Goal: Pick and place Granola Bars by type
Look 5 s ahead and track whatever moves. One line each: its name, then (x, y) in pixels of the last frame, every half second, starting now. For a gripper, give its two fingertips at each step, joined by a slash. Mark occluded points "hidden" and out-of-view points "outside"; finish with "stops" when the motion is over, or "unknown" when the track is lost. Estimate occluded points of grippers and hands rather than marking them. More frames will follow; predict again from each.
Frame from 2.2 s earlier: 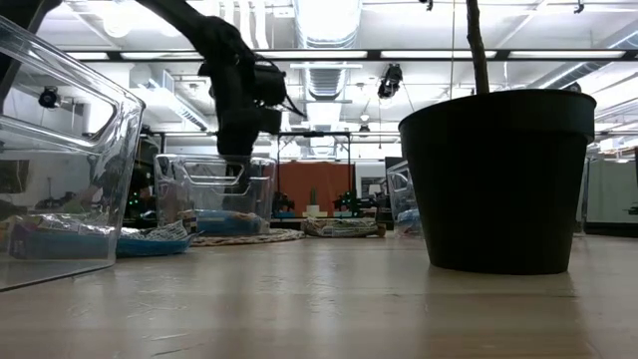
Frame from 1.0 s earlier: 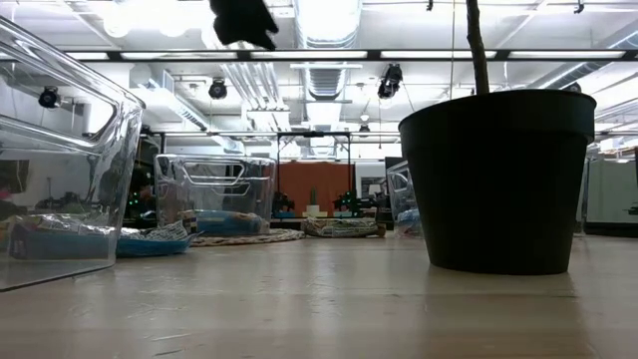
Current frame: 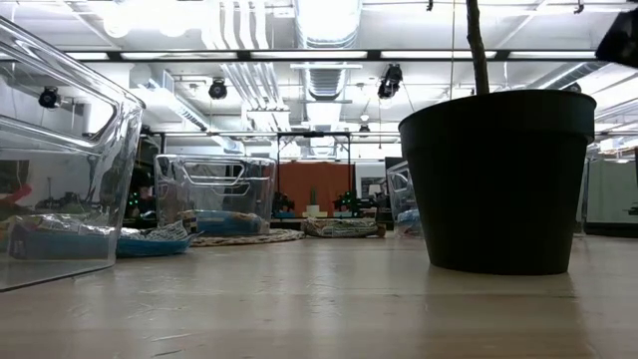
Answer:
robot's right gripper: outside outside/(604, 58) outside/(605, 62) outside outside outside outside outside outside outside outside

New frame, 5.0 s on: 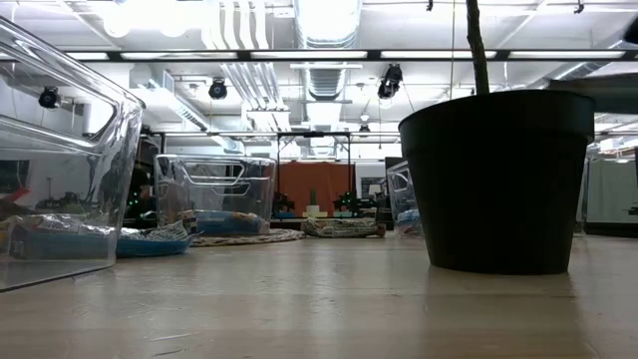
blue granola bar: (606, 94) (515, 70) (463, 73) (397, 43) (325, 3) hidden hidden hidden hidden (238, 10) (167, 20)
robot's left gripper: outside outside outside outside outside outside outside outside outside outside (179, 14)/(179, 13)
robot's right gripper: outside (528, 70)/(528, 70) (482, 70)/(482, 70) (404, 64)/(404, 64) (334, 7)/(334, 7) outside outside outside outside outside outside

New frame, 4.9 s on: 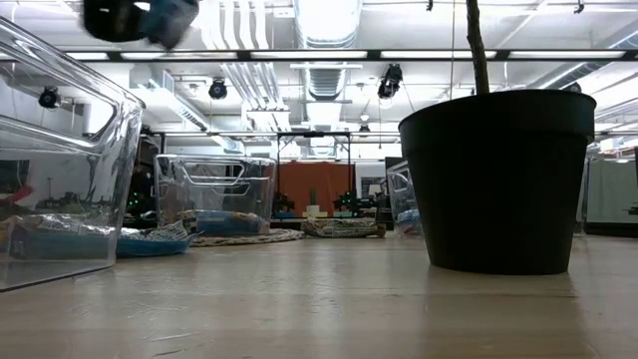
robot's left gripper: (199, 10)/(199, 10) (69, 7)/(70, 6) outside outside outside outside outside (88, 19)/outside outside outside (267, 2)/outside
robot's right gripper: outside outside outside outside outside outside outside outside outside outside (501, 25)/(496, 39)

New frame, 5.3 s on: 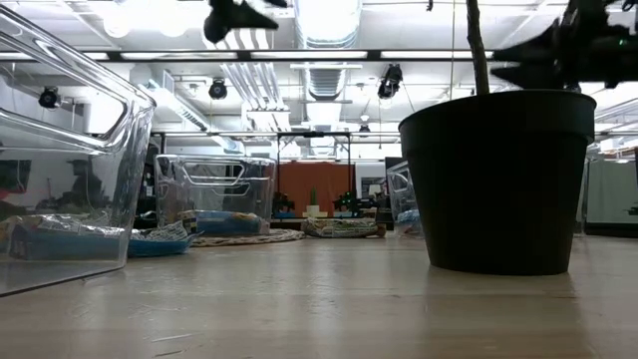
brown granola bar: (342, 228) (342, 228) (342, 228) (342, 228) (342, 228) (343, 228) (345, 227) (329, 203) (296, 165) (241, 173) (220, 202)
robot's left gripper: (278, 26)/(286, 8) (306, 76)/(314, 63) (312, 146)/(318, 140) (317, 184)/(322, 180) (320, 208)/(323, 207) (331, 230)/(333, 232) (334, 232)/(335, 232) (315, 205)/(315, 205) (291, 147)/(291, 147) (237, 174)/(237, 174) (215, 203)/(215, 203)
robot's right gripper: (492, 54)/(489, 67) (483, 102)/(485, 113) stops

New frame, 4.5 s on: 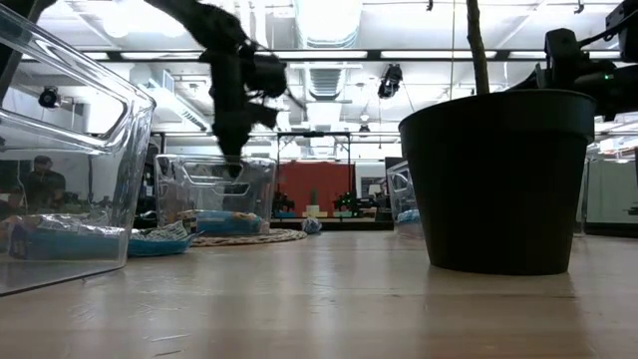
brown granola bar: (241, 173) (220, 202) (213, 219) stops
blue granola bar: (58, 231) (58, 231) (58, 231) (58, 231) (58, 231) (58, 231) (58, 231) (58, 231) (58, 231) (61, 231) (89, 192)
robot's left gripper: (237, 174)/(237, 174) (215, 203)/(215, 203) (206, 215)/(205, 215) (208, 203)/(208, 205) (204, 146)/(215, 149) (182, 93)/(211, 91) (108, 103)/(145, 110) (50, 191)/(95, 198) (49, 230)/(99, 231) (36, 246)/(73, 247) (44, 244)/(46, 244)

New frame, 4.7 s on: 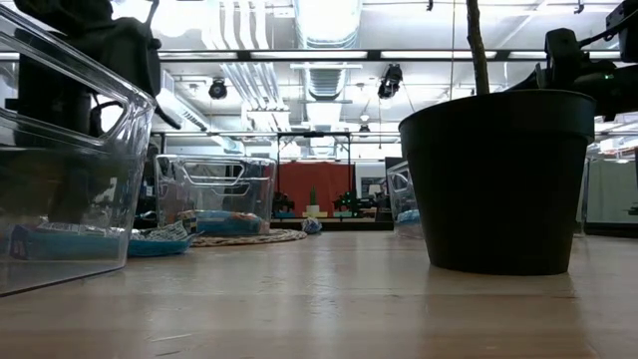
blue granola bar: (64, 231) (106, 167) (148, 102) (185, 96) (220, 130) (229, 170) (230, 195) (227, 207) (224, 214) stops
robot's left gripper: (39, 246)/(60, 247) (59, 221)/(61, 221) (128, 110)/(129, 110) (204, 104)/(205, 103) (224, 137)/(224, 137) (226, 166)/(226, 166) (229, 187)/(229, 187) (215, 216)/(215, 216) (208, 211)/(208, 211) (211, 204)/(211, 204) (212, 165)/(226, 165)

